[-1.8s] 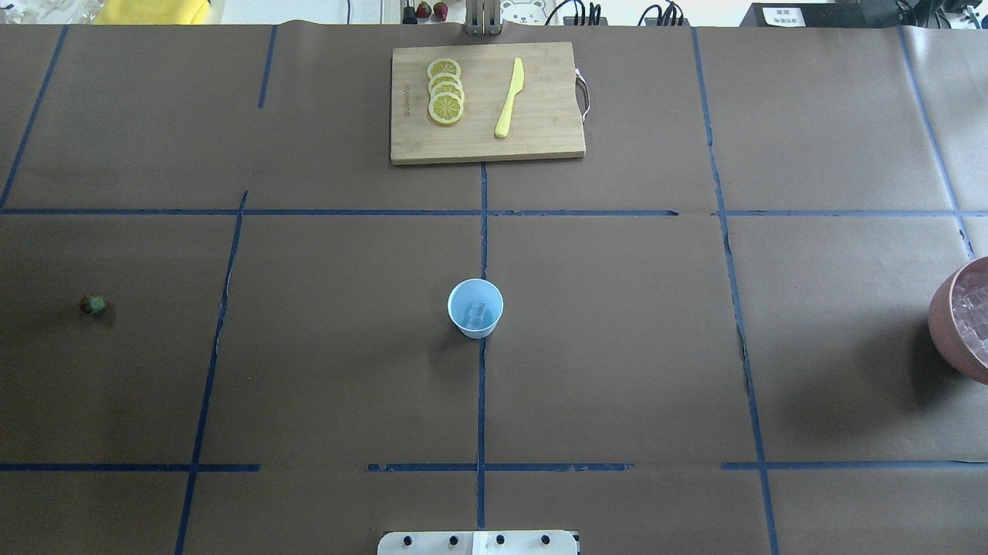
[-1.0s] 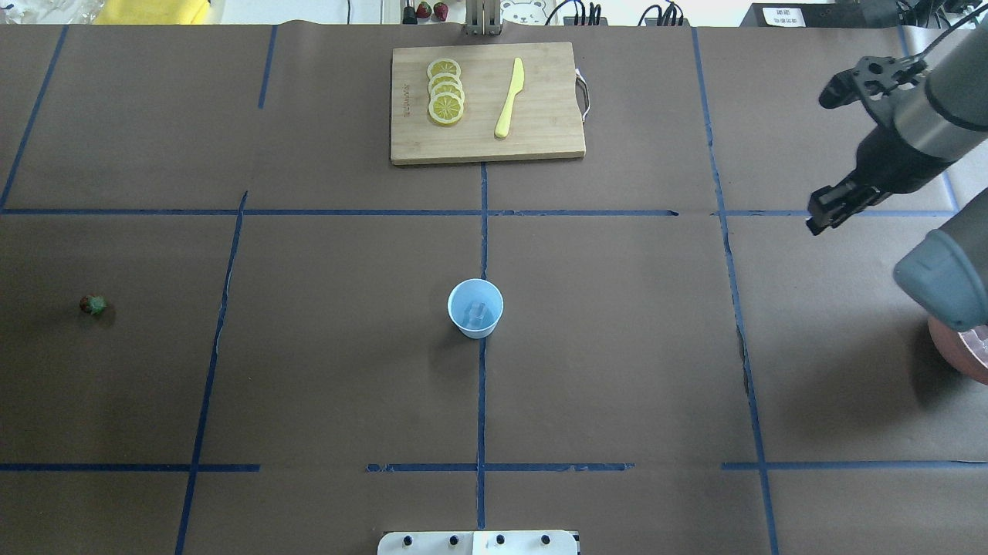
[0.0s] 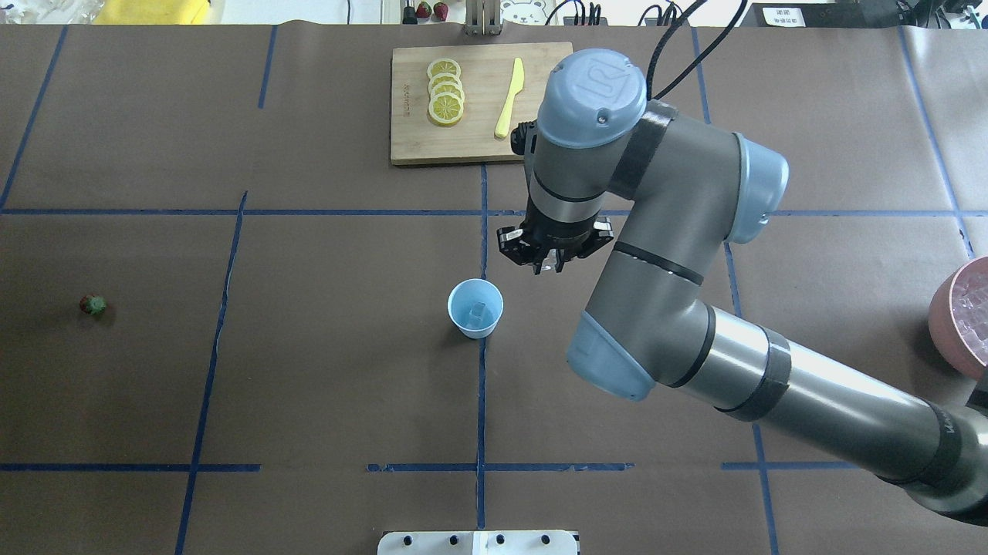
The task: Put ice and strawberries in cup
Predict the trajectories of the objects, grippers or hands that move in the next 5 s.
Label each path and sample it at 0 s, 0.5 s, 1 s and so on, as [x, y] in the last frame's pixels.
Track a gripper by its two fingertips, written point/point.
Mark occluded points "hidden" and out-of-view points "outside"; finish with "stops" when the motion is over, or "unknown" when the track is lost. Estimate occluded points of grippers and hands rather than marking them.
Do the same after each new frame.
clear ice cube: [548, 268] [512, 281] [493, 295] [477, 309] [474, 315] stops
robot's left gripper: outside outside outside outside outside outside outside outside outside [14, 274]/[73, 273] [44, 290]/[103, 290]
robot's right gripper: [541, 268]/[557, 266] [500, 283]/[517, 281] [481, 302]/[498, 300] [470, 312]/[486, 309] [459, 311]/[485, 307] [449, 310]/[492, 304] [442, 288]/[506, 280] [489, 233]/[557, 230] [596, 205]/[663, 199] [697, 199]/[762, 185] [796, 181]/[860, 163]

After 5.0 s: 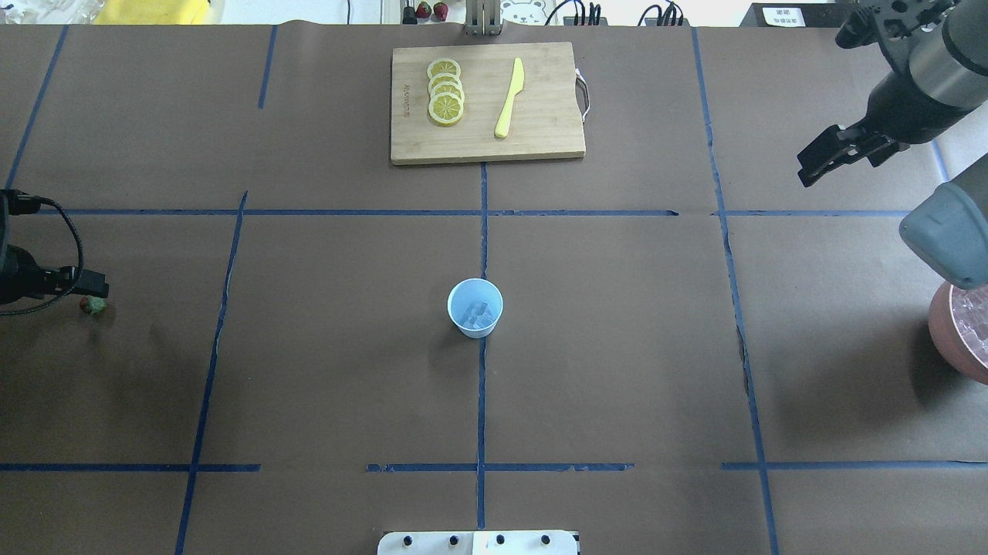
red strawberry with green top: [93, 305] [93, 305] [93, 305] [93, 305] [93, 305] [99, 302] [124, 287] [191, 278] [290, 273] [370, 292] [445, 304]
robot's left gripper: [46, 291]/[105, 291] [60, 291]/[116, 291] [61, 293]/[116, 293] [62, 297]/[115, 297] [67, 298]/[114, 299] [85, 299]/[104, 299] [100, 293]/[121, 293] [167, 246]/[190, 245] [280, 265]/[304, 262] [382, 295]/[405, 291] [446, 304]/[468, 300]
robot's right gripper: [804, 181]/[867, 162] [840, 181]/[903, 161] [841, 182]/[904, 161] [841, 181]/[904, 161] [841, 182]/[904, 161] [842, 182]/[905, 162] [848, 181]/[911, 161] [910, 177]/[971, 158] outside outside outside

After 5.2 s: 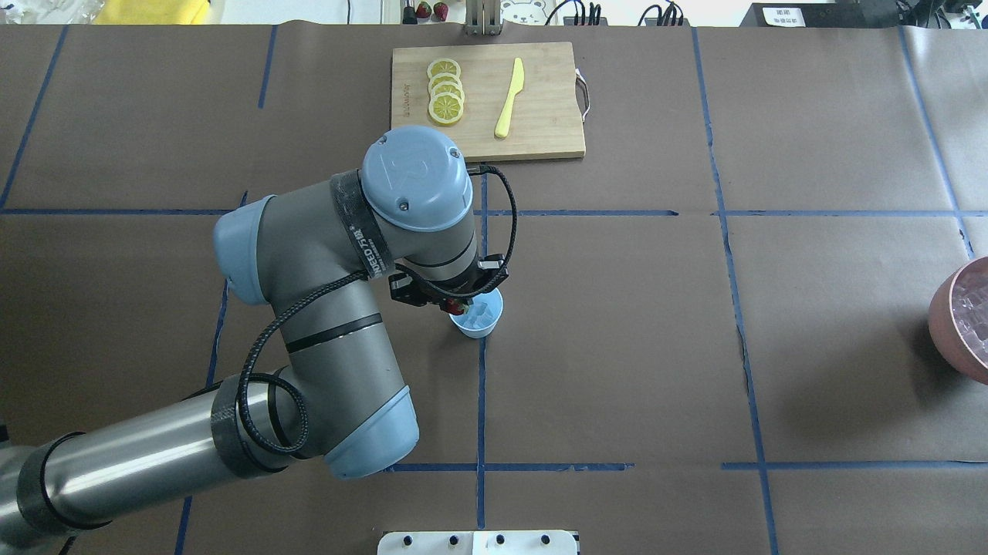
red strawberry with green top: [457, 305] [466, 313] [476, 321] stops
robot's left gripper: [455, 309]/[478, 305] [467, 312]/[489, 308] [456, 311]/[498, 304] [439, 299]/[502, 288] [377, 254]/[442, 246] [250, 198]/[319, 201] [98, 144]/[165, 155] outside/[18, 138] outside outside outside

